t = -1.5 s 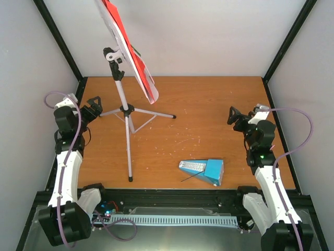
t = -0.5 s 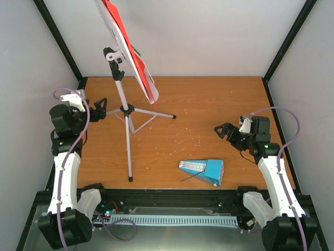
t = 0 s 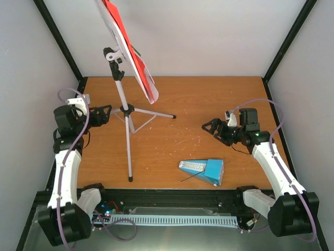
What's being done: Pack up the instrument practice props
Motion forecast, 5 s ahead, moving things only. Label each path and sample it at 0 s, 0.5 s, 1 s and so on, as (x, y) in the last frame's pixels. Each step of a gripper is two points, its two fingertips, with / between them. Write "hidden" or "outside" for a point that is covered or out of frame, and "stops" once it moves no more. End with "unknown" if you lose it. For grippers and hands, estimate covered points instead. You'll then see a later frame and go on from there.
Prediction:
white music stand with red sheet: (129, 78) (129, 78) (129, 78) (124, 69) (126, 57) (132, 52) stops
blue metronome: (205, 170) (205, 170) (205, 170) (205, 170) (205, 170) (205, 170) (205, 170) (205, 170) (196, 169) (187, 166) (187, 166)
robot's left gripper: (97, 108)/(111, 106) (124, 130)/(132, 128) (129, 133)/(133, 132) (128, 127)/(130, 127) (132, 113)/(133, 113) (132, 102)/(139, 102) (110, 82)/(128, 83) (92, 96)/(113, 97) (91, 102)/(113, 102) stops
robot's right gripper: (203, 127)/(214, 136) (201, 123)/(212, 132) (204, 130)/(216, 137) (205, 135)/(217, 141) (206, 134)/(219, 140) (210, 133)/(225, 140) (214, 137)/(228, 148) (217, 145)/(231, 160) (204, 157)/(215, 170) (187, 156)/(202, 166) (174, 148)/(190, 144)

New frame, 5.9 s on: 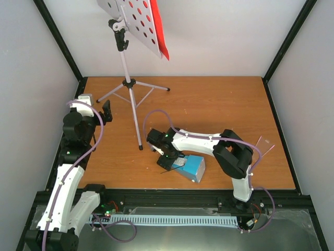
blue metronome: (187, 166) (187, 164) (190, 159) (185, 154) (182, 150) (181, 151) (180, 153) (180, 153) (180, 153) (172, 154) (170, 154)
robot's right gripper: (166, 167)/(175, 154) (166, 163)/(173, 153) (170, 140)/(180, 134) (173, 130)/(185, 127) (171, 126)/(183, 124) (171, 128)/(183, 126) (171, 133)/(186, 132) (177, 119)/(200, 118) (196, 145)/(207, 148) (182, 157)/(189, 158) (218, 125)/(230, 132)

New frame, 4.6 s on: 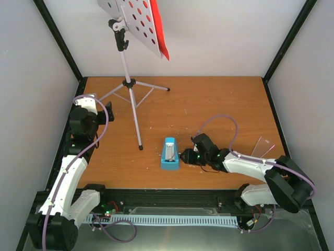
clear plastic metronome cover: (262, 149) (262, 149) (262, 149) (258, 147) (240, 139) (222, 130) (205, 126) (190, 143) (176, 161) (167, 172) (170, 172)
robot's left gripper: (88, 104)/(109, 103) (89, 105)/(110, 103) (89, 104)/(110, 103) (89, 105)/(110, 103) (89, 105)/(110, 103) (89, 105)/(110, 103) (116, 107)/(133, 110) (140, 111)/(146, 118) (153, 133)/(150, 141) (158, 149)/(155, 154) (162, 159)/(160, 162)
robot's right gripper: (181, 156)/(188, 157) (240, 123)/(253, 134) (265, 144)/(275, 157) (260, 151)/(267, 159) (258, 152)/(261, 156) (246, 141)/(246, 141) (207, 130)/(207, 130) (182, 144)/(182, 144) (172, 170)/(172, 170) (174, 175)/(174, 175) (177, 172)/(177, 172)

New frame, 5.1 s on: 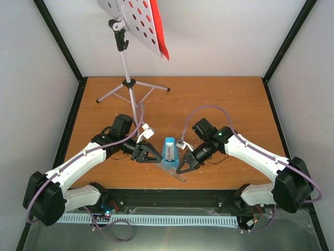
clear plastic metronome cover: (171, 172) (174, 171) (175, 171) (177, 160) (178, 145) (176, 124) (175, 115) (177, 117) (187, 127) (200, 140) (202, 144)
robot's left gripper: (162, 160)/(160, 162) (162, 161)/(161, 162) (163, 162)/(162, 163) (163, 163)/(163, 163) (168, 135)/(168, 135) (168, 115)/(168, 115) (167, 113)/(167, 113) (167, 112)/(167, 112) (152, 133)/(159, 135) (155, 158)/(163, 162) (167, 165)/(172, 171)
robot's right gripper: (177, 172)/(177, 172) (179, 171)/(179, 171) (180, 171)/(180, 171) (180, 167)/(185, 168) (196, 127)/(206, 127) (200, 110)/(206, 113) (185, 108)/(192, 111) (186, 104)/(189, 105) (196, 119)/(202, 119) (203, 132)/(211, 132) (207, 130)/(216, 131)

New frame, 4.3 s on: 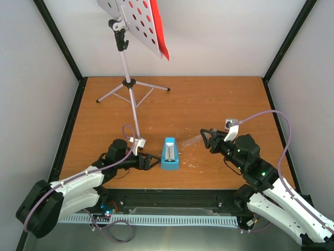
blue metronome: (170, 154) (174, 155) (178, 155) (180, 155) (180, 155) (180, 155) (180, 155) (180, 155) (180, 155) (179, 155) (177, 157)
clear plastic metronome cover: (199, 138) (201, 143) (204, 148) (203, 152) (198, 155) (194, 155) (188, 152) (181, 149) (171, 137) (166, 121) (163, 127)
robot's left gripper: (152, 158)/(161, 161) (160, 159)/(166, 165) (173, 162)/(177, 170) (164, 134)/(171, 139) (167, 132)/(175, 134) (168, 134)/(173, 141) (181, 150)/(180, 155) (179, 154)/(179, 154) (170, 132)/(170, 132) (168, 122)/(168, 123) (165, 127)/(165, 127)
robot's right gripper: (202, 130)/(210, 130) (207, 130)/(215, 131) (206, 136)/(215, 135) (197, 148)/(206, 144) (186, 156)/(195, 150) (190, 148)/(200, 143) (179, 140)/(186, 134) (175, 142)/(185, 132) (192, 138)/(205, 138) (195, 146)/(208, 147) (186, 156)/(195, 154)

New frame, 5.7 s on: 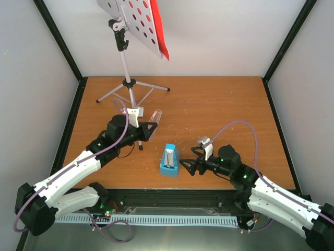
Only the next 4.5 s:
blue metronome: (169, 161) (169, 161) (169, 161) (169, 161) (170, 160) (169, 159) (168, 156) (167, 155) stops
clear plastic metronome cover: (154, 125) (153, 125) (154, 127) (154, 128) (154, 129) (154, 130) (155, 131) (158, 134) stops
robot's left gripper: (156, 124)/(156, 124) (155, 125)/(156, 125) (156, 127)/(156, 127) (156, 127)/(157, 127) (156, 128)/(157, 128) (156, 129)/(156, 129) (157, 129)/(157, 129) (161, 133)/(161, 133) stops
robot's right gripper: (180, 161)/(191, 149) (165, 157)/(173, 139) (164, 158)/(171, 142) (167, 157)/(173, 144) (168, 156)/(174, 145) (168, 155)/(174, 145) (166, 152)/(172, 142) (165, 151)/(171, 141) (163, 149)/(170, 140) (161, 148)/(169, 139)

